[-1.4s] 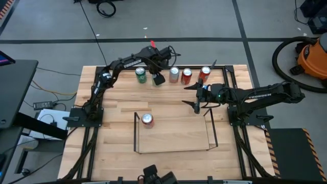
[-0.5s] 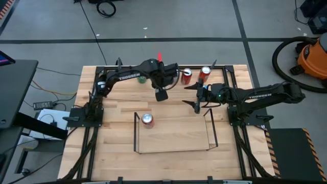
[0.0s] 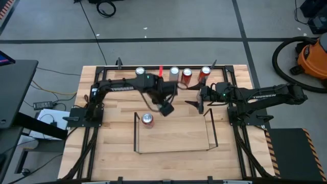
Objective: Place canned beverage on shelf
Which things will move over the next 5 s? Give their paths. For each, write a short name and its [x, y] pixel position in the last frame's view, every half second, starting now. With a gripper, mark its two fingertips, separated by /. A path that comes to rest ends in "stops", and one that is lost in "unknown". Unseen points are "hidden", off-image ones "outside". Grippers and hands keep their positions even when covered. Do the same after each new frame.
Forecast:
pale green can: [161, 106] hidden hidden hidden hidden hidden hidden hidden hidden [153, 143] hidden
robot's left gripper: [159, 101]/[166, 109] [162, 118]/[171, 124] [152, 134]/[163, 139] [146, 138]/[157, 141] [145, 138]/[156, 140] [146, 140]/[158, 142] [145, 140]/[158, 143] [147, 140]/[161, 143] [149, 137]/[163, 141] [157, 124]/[168, 132] [175, 138]/[183, 150]
robot's right gripper: [185, 101]/[186, 89] [186, 113]/[185, 100] [186, 114]/[186, 101] [187, 116]/[186, 103] [189, 123]/[187, 109] [190, 125]/[187, 111] stops

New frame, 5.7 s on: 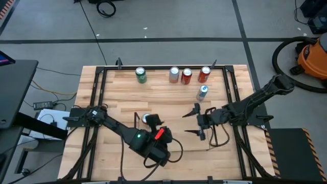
robot's left gripper: [164, 121]/[168, 134] [167, 103]/[167, 114] [163, 105]/[162, 114] [153, 106]/[152, 114] [142, 104]/[142, 112] [138, 106]/[139, 114] [138, 106]/[139, 114] [138, 106]/[139, 114] [140, 102]/[140, 110] [130, 98]/[131, 106] [126, 99]/[128, 106]
robot's right gripper: [184, 130]/[182, 116] [183, 117]/[185, 104] [176, 126]/[177, 113] [167, 134]/[168, 120] [159, 143]/[160, 129] [160, 146]/[162, 133] [157, 146]/[160, 133] [157, 142]/[160, 130] [171, 113]/[176, 102] [187, 94]/[194, 85] [195, 88]/[203, 80]

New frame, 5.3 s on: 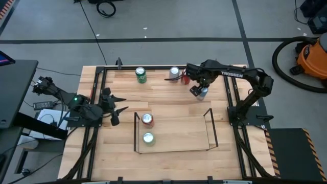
slim silver and blue can: [202, 93] [202, 93] [200, 96] [187, 109] [179, 117] hidden hidden hidden hidden hidden [168, 130]
robot's right gripper: [198, 92]/[206, 85] [198, 95]/[205, 89] [196, 96]/[200, 91] [187, 108]/[188, 100] [177, 126]/[175, 117] [175, 130]/[167, 125] [176, 130]/[168, 126] [176, 134]/[165, 129] [173, 135]/[162, 130] [167, 141]/[157, 132] [175, 135]/[170, 122]

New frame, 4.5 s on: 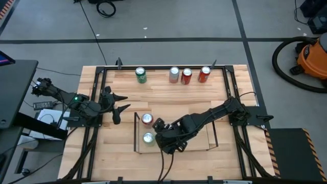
slim silver and blue can: hidden [168, 130] hidden hidden hidden hidden hidden [161, 124] stops
robot's right gripper: [167, 141]/[157, 132] [175, 135]/[170, 122] [175, 135]/[176, 121] [173, 131]/[175, 118] [172, 127]/[173, 115] [170, 132]/[173, 120] [166, 128]/[169, 116] [175, 123]/[177, 110] [175, 105]/[177, 93] [179, 87]/[182, 76] [185, 74]/[189, 64]

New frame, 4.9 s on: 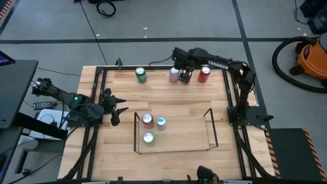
robot's right gripper: [184, 76]/[188, 66] [184, 77]/[189, 67] [185, 80]/[189, 71] [185, 84]/[188, 75] [186, 95]/[187, 86] [186, 102]/[186, 92] [183, 109]/[179, 99] [183, 123]/[176, 113] [180, 129]/[174, 118] stops

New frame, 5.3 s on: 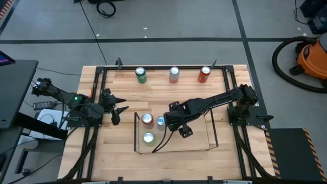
silver and pink can: [174, 75] [174, 75] [174, 75] [174, 75] [174, 75] [174, 75] [174, 77] [174, 84] [170, 105] [167, 133] [165, 141]
robot's right gripper: [179, 130]/[173, 116] [182, 122]/[177, 107] [175, 98]/[173, 85] [171, 73]/[175, 62] [169, 72]/[174, 62] [171, 76]/[175, 67] [171, 78]/[175, 70] [171, 87]/[172, 77] [171, 110]/[168, 97] [169, 141]/[165, 127] [166, 149]/[162, 136]

